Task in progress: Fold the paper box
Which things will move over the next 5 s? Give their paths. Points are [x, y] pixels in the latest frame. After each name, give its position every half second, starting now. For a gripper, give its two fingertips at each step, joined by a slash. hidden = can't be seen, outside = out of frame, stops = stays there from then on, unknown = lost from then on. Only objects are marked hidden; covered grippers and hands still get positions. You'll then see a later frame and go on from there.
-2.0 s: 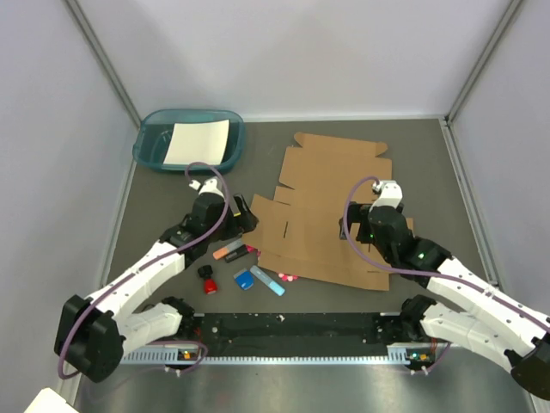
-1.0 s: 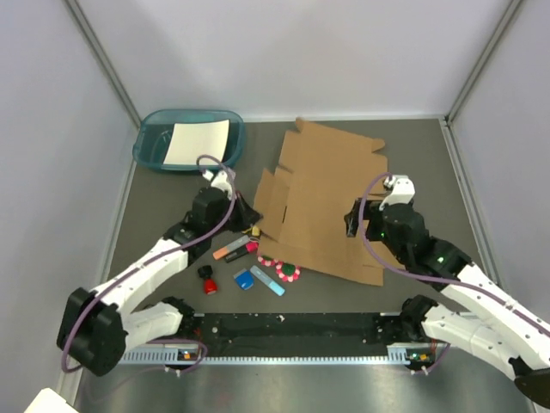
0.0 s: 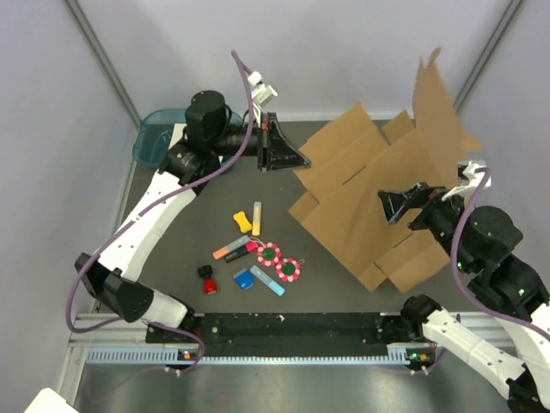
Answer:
flat brown cardboard box: [386, 190] [396, 192] [369, 214] [369, 214] [369, 214] [373, 213] [377, 212] [381, 199] [341, 138] [357, 153] [385, 205]
robot's left gripper: [309, 161]/[309, 161] [296, 166]/[296, 166] [267, 150]/[281, 144] [297, 232]/[313, 222] [313, 251]/[325, 241] [313, 264]/[325, 252] [326, 251]/[328, 249] [325, 223]/[325, 223] [297, 145]/[297, 145] [273, 164]/[273, 164] [316, 155]/[316, 155]
robot's right gripper: [380, 189]/[412, 188] [377, 198]/[408, 196] [370, 203]/[402, 201] [366, 205]/[398, 205] [365, 211]/[396, 210] [363, 213]/[393, 213] [362, 214]/[393, 214] [366, 213]/[397, 211] [388, 190]/[421, 187] [426, 187]/[457, 181] [421, 202]/[453, 195]

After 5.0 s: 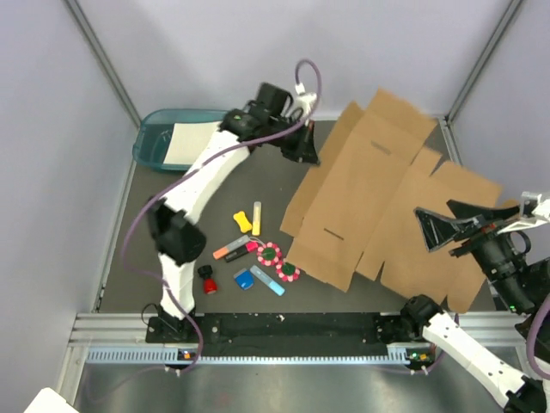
flat brown cardboard box: [387, 209] [366, 228] [362, 229] [362, 229] [362, 228] [363, 211] [340, 154] [324, 129] [356, 202] [337, 231] [324, 241]
robot's left gripper: [317, 163]/[317, 163] [290, 159]/[310, 157] [285, 242]/[305, 228] [289, 285]/[307, 268] [307, 273]/[318, 263] [312, 252]/[312, 252] [275, 151]/[275, 151] [289, 164]/[289, 164] [280, 177]/[280, 177] [283, 182]/[283, 182] [277, 193]/[277, 193]
robot's right gripper: [418, 205]/[450, 199] [395, 213]/[427, 208] [374, 210]/[405, 207] [367, 215]/[397, 212] [370, 216]/[399, 212] [372, 216]/[402, 212] [398, 201]/[430, 196] [423, 196]/[455, 190] [409, 201]/[443, 197] [376, 216]/[408, 213] [366, 217]/[397, 214]

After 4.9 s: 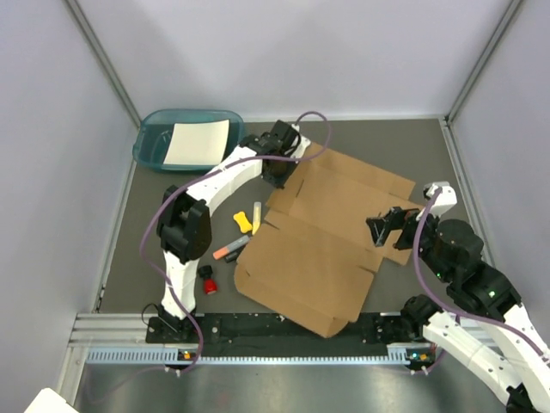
flat brown cardboard box: [325, 239] [320, 255] [328, 250] [332, 249] [332, 249] [326, 251] [317, 251] [305, 248] [296, 245] [297, 253] [301, 260]
red and black stamp: [207, 280] [207, 280] [207, 280] [207, 280] [207, 280] [207, 280] [207, 280] [207, 280] [205, 280] [196, 283] hidden
robot's left gripper: [279, 188]/[279, 188] [272, 198]/[272, 198] [267, 207]/[267, 207] [279, 194]/[279, 194] [275, 200]/[275, 200] [271, 199]/[271, 199] [267, 198]/[267, 198] [265, 192]/[265, 192] [231, 165]/[259, 176] [270, 148]/[292, 163] [279, 146]/[293, 159]
robot's right gripper: [369, 217]/[400, 214] [355, 208]/[386, 205] [333, 179]/[365, 170] [315, 177]/[342, 160] [326, 164]/[351, 151] [322, 163]/[339, 155] [324, 169]/[332, 165] [323, 169]/[323, 169] [326, 167]/[326, 167] [325, 181]/[325, 181] [328, 182]/[328, 182]

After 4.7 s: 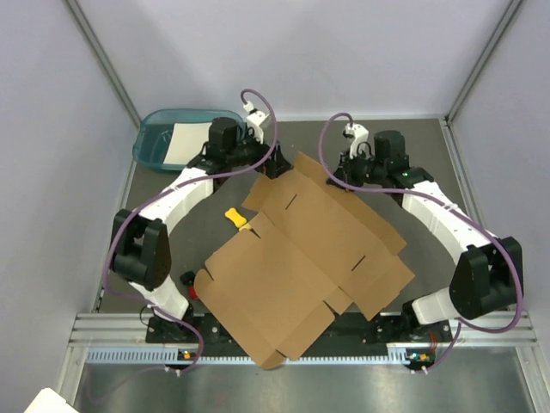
flat brown cardboard box: [301, 258] [301, 262] [302, 265] [302, 266] [310, 271] [309, 270] [304, 262] stops
robot's left gripper: [275, 153]/[292, 165] [284, 147]/[295, 160] [294, 159]/[300, 168] [306, 171]/[307, 172] [311, 175]/[311, 175] [313, 177]/[313, 177] [292, 177]/[309, 181] [240, 171]/[271, 171] [250, 231]/[272, 231] [255, 226]/[276, 225] [266, 221]/[276, 220]

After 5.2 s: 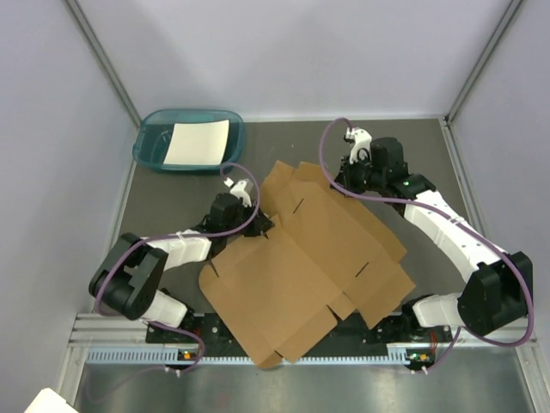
flat brown cardboard box: [305, 262] [314, 271] [310, 270] [310, 269] [309, 272] stops
robot's left gripper: [271, 224]/[273, 224] [281, 234]/[281, 234] [275, 228]/[281, 232] [257, 174]/[284, 180] [286, 171]/[307, 184] [296, 173]/[308, 181] [306, 181]/[306, 181] [276, 160]/[296, 174] [290, 168]/[302, 182] [302, 177]/[303, 178] [307, 186]/[307, 186]

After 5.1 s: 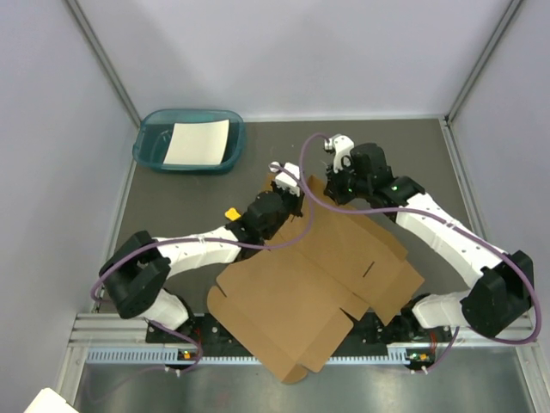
flat brown cardboard box: [310, 274] [309, 274] [310, 273] [319, 263] [321, 267] [322, 270] [322, 273] stops
robot's left gripper: [306, 187]/[306, 187] [308, 186]/[308, 186] [246, 165]/[272, 161] [220, 182]/[242, 176] [231, 184]/[252, 179] [237, 188]/[259, 185] [236, 187]/[261, 186] [246, 179]/[268, 186] [267, 188]/[277, 196] [277, 195]/[277, 195] [290, 192]/[290, 192]
robot's right gripper: [325, 191]/[325, 191] [326, 191]/[326, 191] [327, 191]/[327, 191] [330, 183]/[330, 183] [320, 192]/[320, 192] [321, 201]/[321, 201] [321, 201]/[321, 201] [322, 202]/[322, 202] [320, 203]/[320, 203] [323, 199]/[323, 199] [332, 187]/[332, 187]

